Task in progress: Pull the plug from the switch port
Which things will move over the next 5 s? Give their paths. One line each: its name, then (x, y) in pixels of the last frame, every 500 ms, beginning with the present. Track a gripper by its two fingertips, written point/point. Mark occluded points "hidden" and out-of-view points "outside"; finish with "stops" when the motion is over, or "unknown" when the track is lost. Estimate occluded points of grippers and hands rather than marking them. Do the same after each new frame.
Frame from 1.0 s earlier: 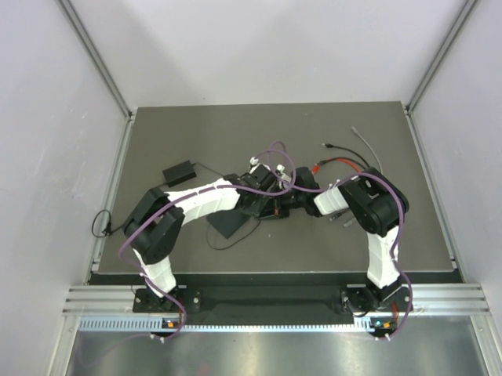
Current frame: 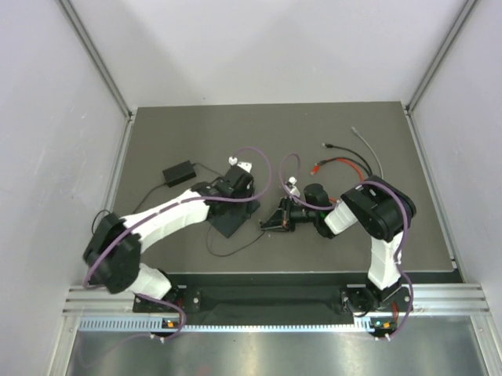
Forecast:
black network switch: (233, 212) (233, 212) (233, 212) (233, 212) (233, 212) (233, 212) (233, 212) (237, 216) (251, 225) (265, 226) (265, 226)
thin black power cord with plug: (227, 218) (219, 183) (210, 157) (208, 154) (212, 154) stops
robot's left gripper: (238, 210)/(249, 212) (224, 196)/(238, 196) (209, 198)/(222, 197) (208, 201)/(221, 199) (206, 199)/(220, 196) (212, 190)/(212, 190) (211, 200)/(211, 200) (213, 210)/(213, 210) (244, 232)/(244, 232) (267, 204)/(267, 204) (239, 190)/(239, 190)
robot's right gripper: (261, 228)/(261, 228) (245, 206)/(245, 206) (220, 138)/(220, 138) (210, 149)/(212, 150) (233, 155)/(247, 158) (273, 198)/(273, 198) (259, 223)/(259, 223) (252, 216)/(252, 216) (246, 200)/(246, 200) (290, 211)/(294, 211) (298, 239)/(299, 239)

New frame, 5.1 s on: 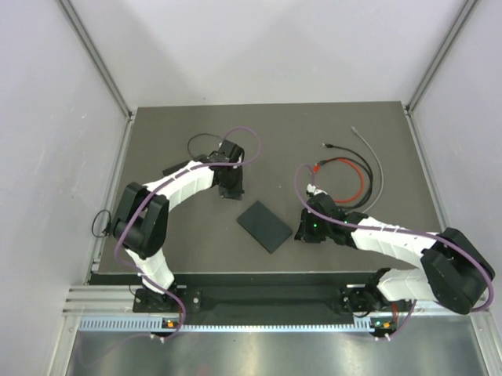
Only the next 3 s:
black network switch: (265, 226) (265, 226) (265, 223) (264, 220) (271, 208) (274, 202) (275, 202)
robot's left gripper: (240, 197)/(240, 197) (243, 204)/(243, 204) (243, 211)/(243, 211) (245, 205)/(245, 205) (249, 197)/(249, 197) (250, 194)/(250, 194) (237, 190)/(248, 188)
robot's right gripper: (296, 238)/(297, 238) (290, 237)/(291, 237) (287, 235)/(287, 235) (289, 225)/(289, 225) (293, 204)/(294, 204) (296, 191)/(300, 191) (298, 189)/(316, 188)

